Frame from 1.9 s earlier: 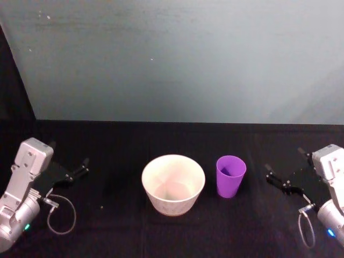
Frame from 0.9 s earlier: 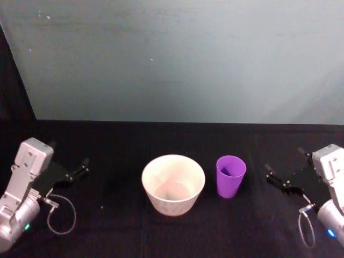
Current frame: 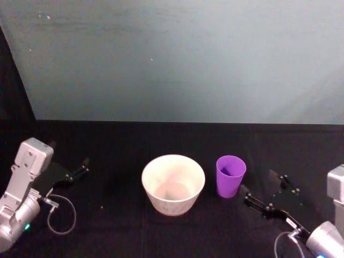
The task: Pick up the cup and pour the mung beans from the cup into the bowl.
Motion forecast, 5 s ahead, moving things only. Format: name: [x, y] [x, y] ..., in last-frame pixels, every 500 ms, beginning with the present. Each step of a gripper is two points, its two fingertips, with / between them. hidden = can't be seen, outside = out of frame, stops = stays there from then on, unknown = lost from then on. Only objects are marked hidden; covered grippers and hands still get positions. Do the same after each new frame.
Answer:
purple plastic cup: [231, 176] [231, 176] [231, 176] [231, 176] [231, 176] [231, 176] [232, 173] [237, 161] [241, 144] [242, 137] [243, 130]
robot's right gripper: [243, 190]/[270, 176] [229, 185]/[255, 171] [221, 181]/[247, 168] [215, 178]/[240, 164] [215, 178]/[240, 164] [218, 176]/[237, 165] [218, 175]/[237, 166] [224, 162]/[242, 151] [230, 136]/[249, 125] [230, 125]/[249, 112] [230, 126]/[249, 113]

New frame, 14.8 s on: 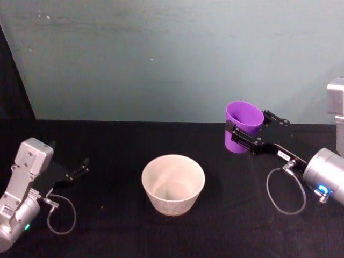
purple plastic cup: [243, 126] [243, 126] [233, 124] [215, 133] [211, 142] [213, 147] [212, 150] [210, 150] [208, 148] [207, 145] [208, 142]
mung beans: hidden hidden hidden [219, 136] hidden [213, 151] [207, 156] [200, 162] [187, 174] [175, 187] [171, 190]
robot's right gripper: [230, 126]/[249, 114] [230, 126]/[250, 114] [221, 125]/[239, 111] [203, 144]/[217, 124] [206, 155]/[214, 131] [208, 160]/[211, 136] [205, 163]/[204, 140] [204, 164]/[199, 143] [204, 162]/[196, 142] [204, 159]/[192, 142] [207, 156]/[192, 142]

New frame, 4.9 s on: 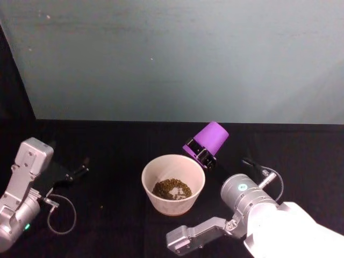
purple plastic cup: [206, 143] [213, 140] [219, 138] [226, 138] [231, 148] [236, 160] [238, 171] [238, 180] [239, 181] [238, 180] [238, 184]
robot's right gripper: [206, 157]/[192, 142] [206, 156]/[196, 138] [211, 150]/[214, 125] [216, 148]/[232, 125] [225, 159]/[243, 140] [221, 171]/[238, 152] [229, 175]/[247, 160] [227, 181]/[243, 168] [229, 183]/[246, 171] [227, 181]/[243, 168] [226, 182]/[244, 168]

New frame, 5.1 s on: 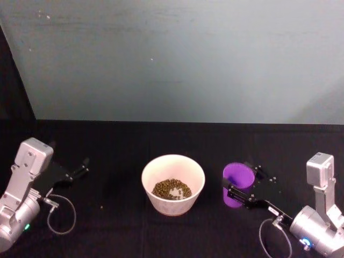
robot's right gripper: [225, 183]/[245, 168] [224, 184]/[247, 167] [226, 178]/[250, 161] [239, 163]/[266, 147] [271, 156]/[301, 144] [291, 166]/[323, 156] [294, 167]/[327, 157] stops

